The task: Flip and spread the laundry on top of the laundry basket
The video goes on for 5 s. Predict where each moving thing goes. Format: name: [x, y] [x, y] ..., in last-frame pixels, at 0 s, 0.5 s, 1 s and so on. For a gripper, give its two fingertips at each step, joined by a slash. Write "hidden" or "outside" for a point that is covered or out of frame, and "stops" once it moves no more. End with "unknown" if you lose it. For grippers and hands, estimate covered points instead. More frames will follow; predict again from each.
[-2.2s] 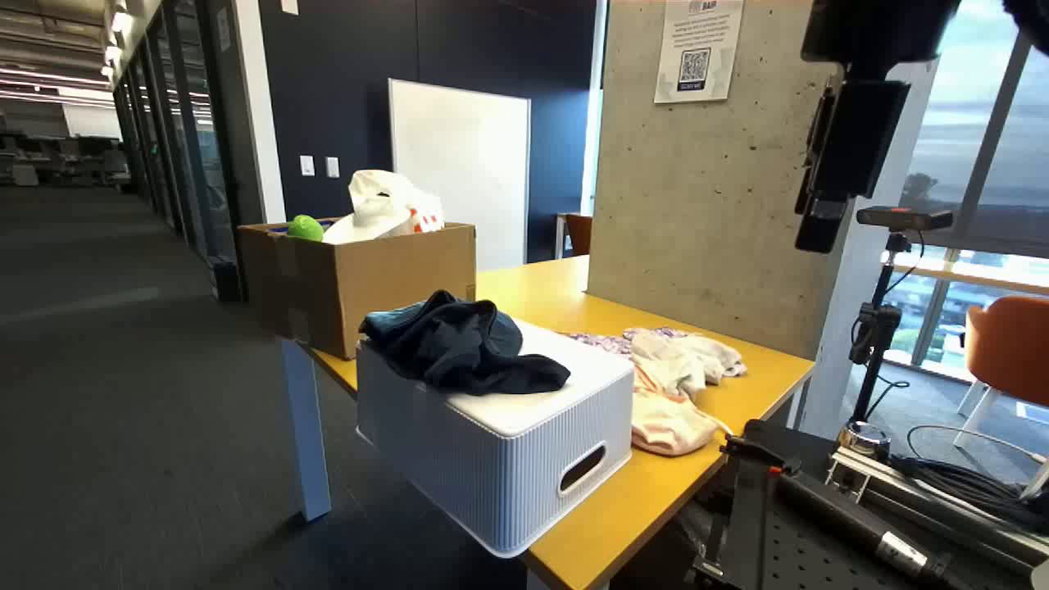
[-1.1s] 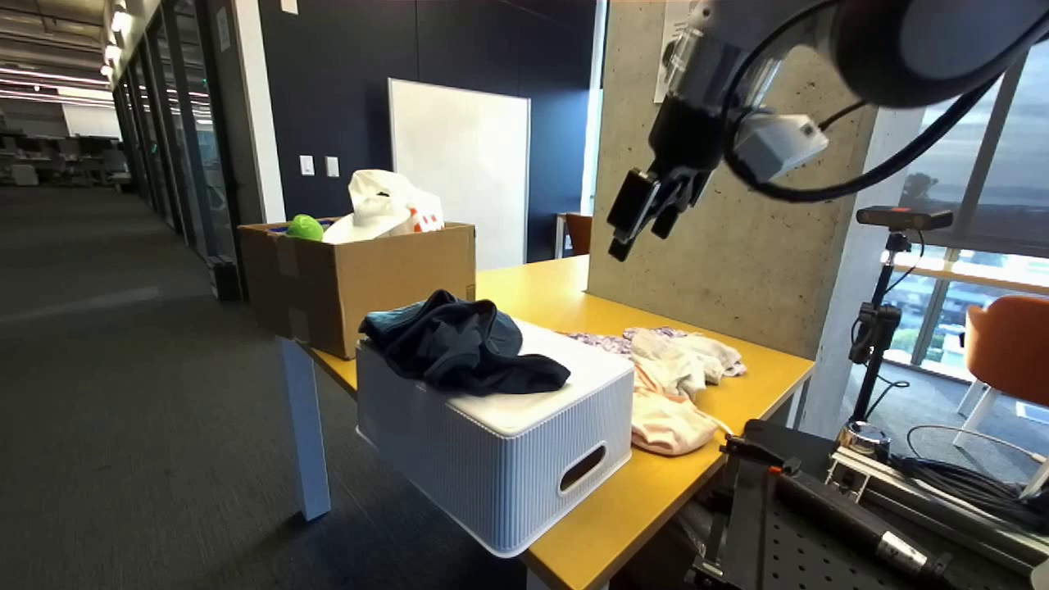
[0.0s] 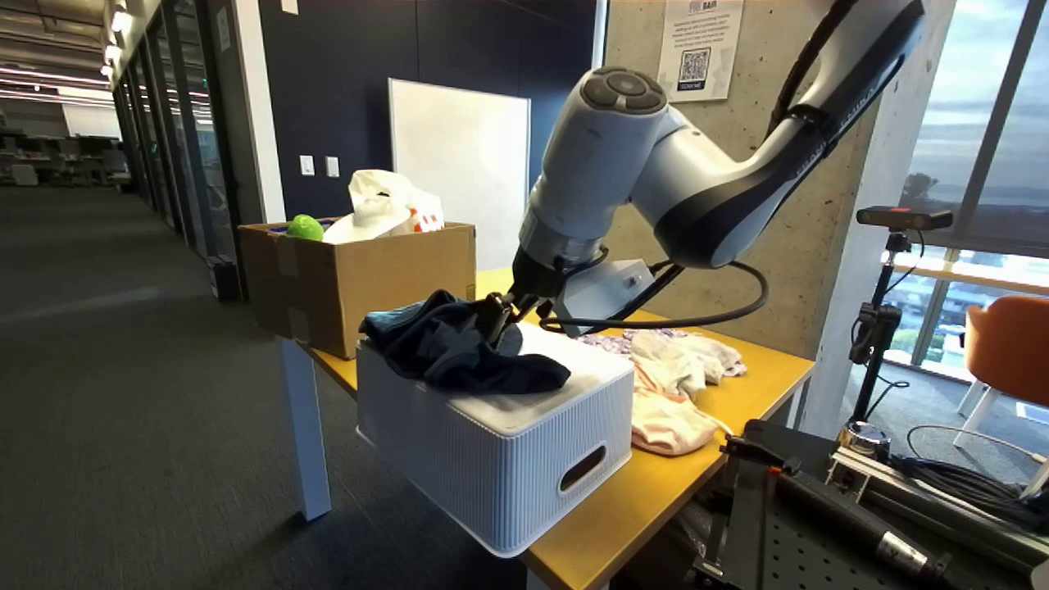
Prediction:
dark navy garment: [461, 347] [459, 349] [461, 349] [461, 349] [465, 346] [480, 333] [542, 285] [567, 279] [536, 262] [516, 244] [552, 257]
gripper: [538, 317]/[492, 342] [513, 294]/[462, 316] [505, 287]/[453, 307] [500, 297]/[461, 312] [488, 305]/[479, 309] [504, 271]/[502, 272] [574, 206]/[572, 206] [575, 207]/[573, 207] [525, 198]/[523, 198] [502, 147]/[500, 148] [580, 114]/[578, 115]

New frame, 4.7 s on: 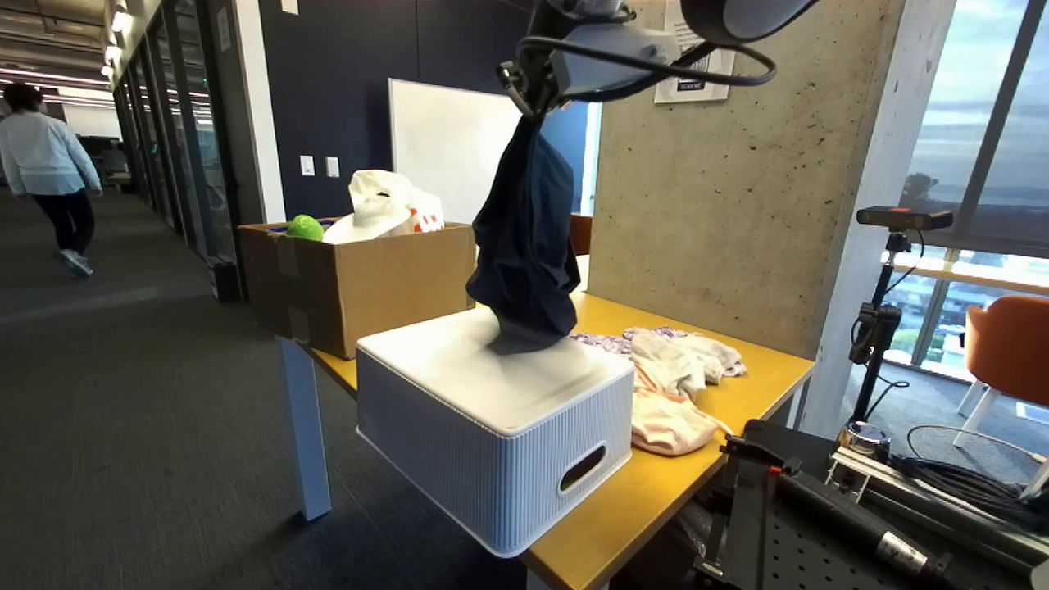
dark navy garment: [526, 236] [575, 275] [579, 305] [575, 315] [570, 335] [561, 351] [557, 355] stops
gripper: [533, 124]/[531, 125] [587, 151]/[586, 152] [560, 214]/[559, 215] [562, 217]/[561, 218] [563, 261]/[564, 261] [528, 292]/[529, 293] [491, 298]/[496, 299] [453, 236]/[463, 248] [523, 154]/[528, 179] [593, 212]/[601, 242] [617, 242]/[625, 276]

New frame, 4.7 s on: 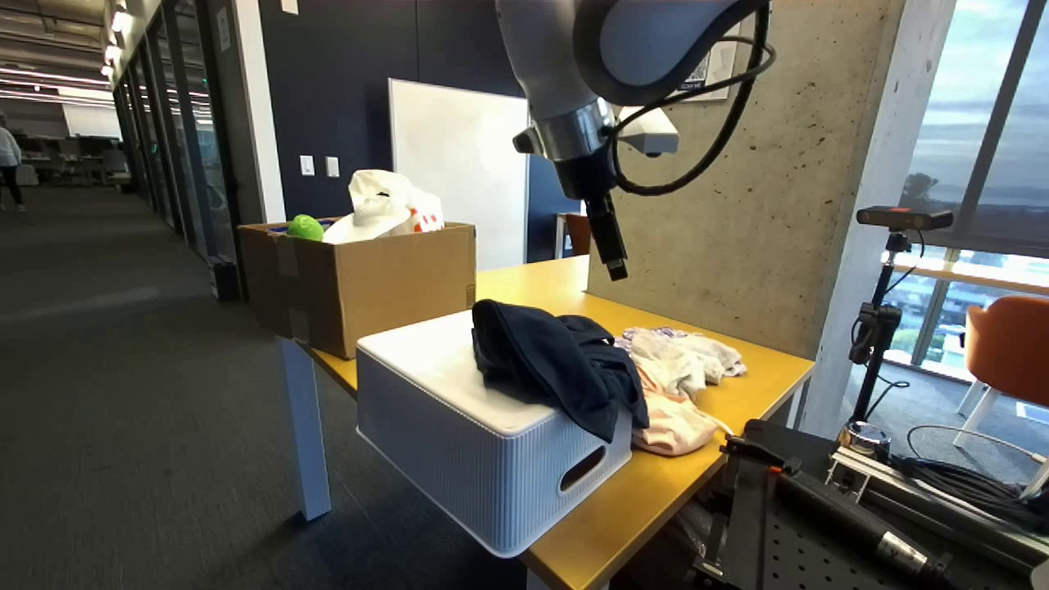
gripper: [612, 242]/[620, 276] [616, 243]/[627, 279] [656, 244]/[682, 286] [655, 283]/[686, 332] [641, 286]/[666, 337] [611, 304]/[631, 355] [591, 293]/[607, 343] [585, 291]/[600, 341] [585, 308]/[595, 340] [587, 310]/[588, 314] [551, 279]/[552, 280]

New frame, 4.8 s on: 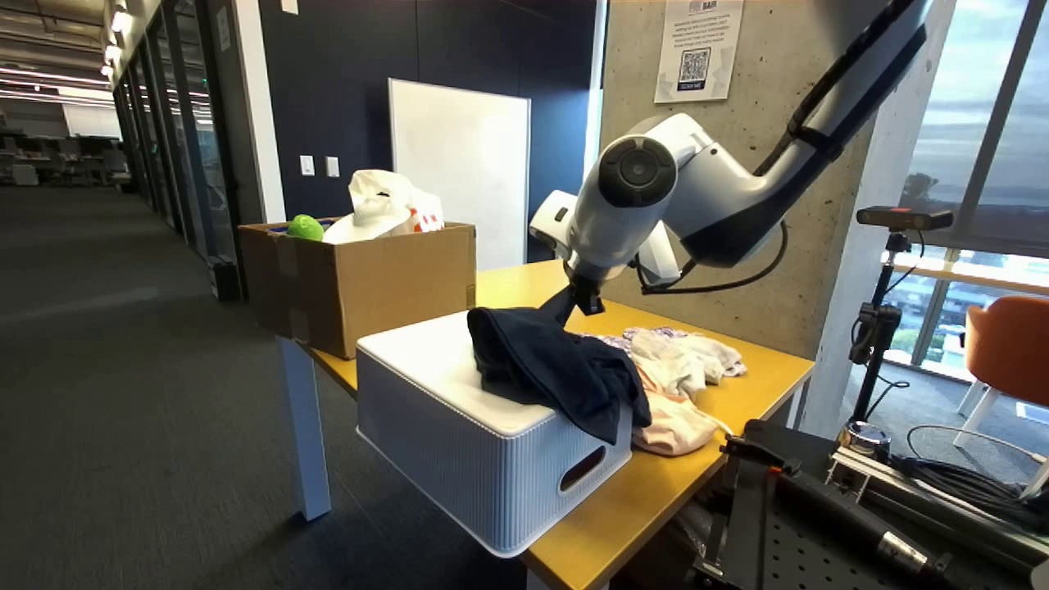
dark navy garment: [554, 362] [529, 353] [504, 344] [487, 338] stops
gripper: [573, 292]/[573, 293] [512, 263]/[512, 264] [427, 243]/[427, 244] [383, 242]/[386, 249] [404, 180]/[412, 218] [467, 121]/[463, 168] [519, 202]/[510, 227] [513, 315]/[504, 332] [546, 326]/[541, 336] [573, 339]/[565, 350] [562, 347]/[550, 359]

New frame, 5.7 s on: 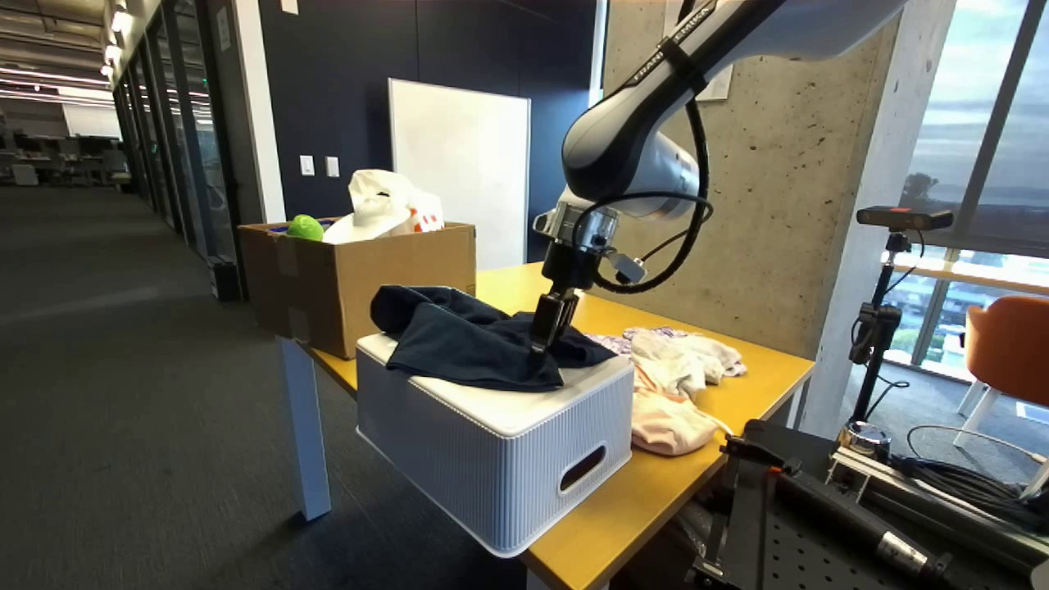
gripper: [547, 359]/[536, 369] [538, 368]/[535, 370] [538, 361]/[535, 364] [546, 356]/[535, 366] [548, 355]/[536, 367] [542, 362]/[530, 375] [538, 373]/[532, 378] [536, 355]/[535, 356] [564, 309]/[563, 310] [556, 291]/[555, 292] [477, 293]/[476, 294]

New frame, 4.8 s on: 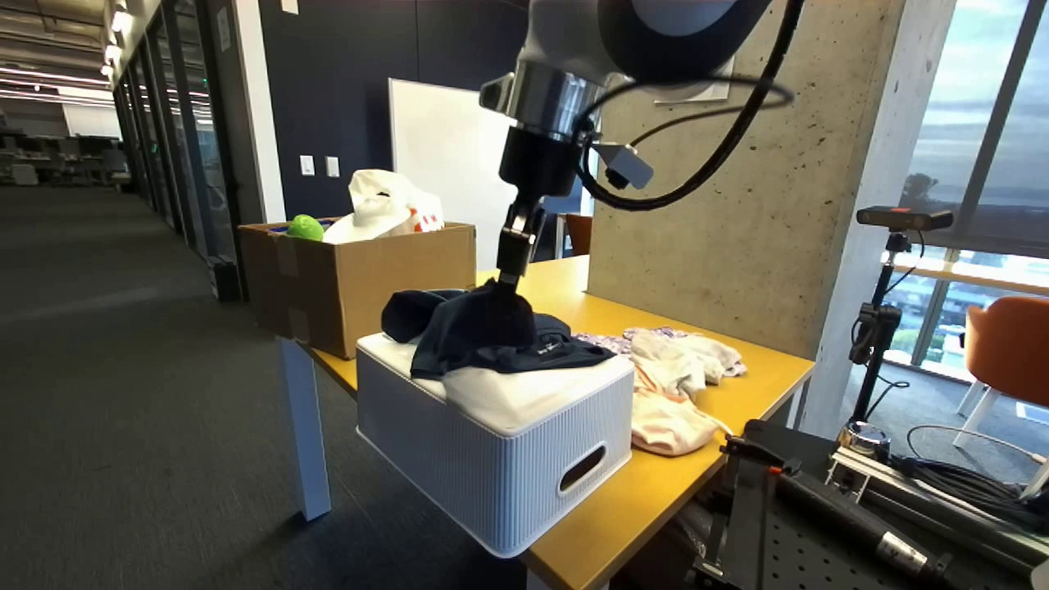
dark navy garment: [488, 334] [484, 334] [475, 350] [481, 375] [492, 394] [492, 401] stops
gripper: [503, 299]/[503, 300] [457, 280]/[456, 281] [403, 270]/[402, 272] [402, 327]/[400, 332] [468, 288]/[459, 318] [600, 253]/[598, 292] [650, 326]/[665, 372] [621, 359]/[650, 410] [588, 362]/[619, 416] [575, 356]/[605, 411] [575, 366]/[592, 401]

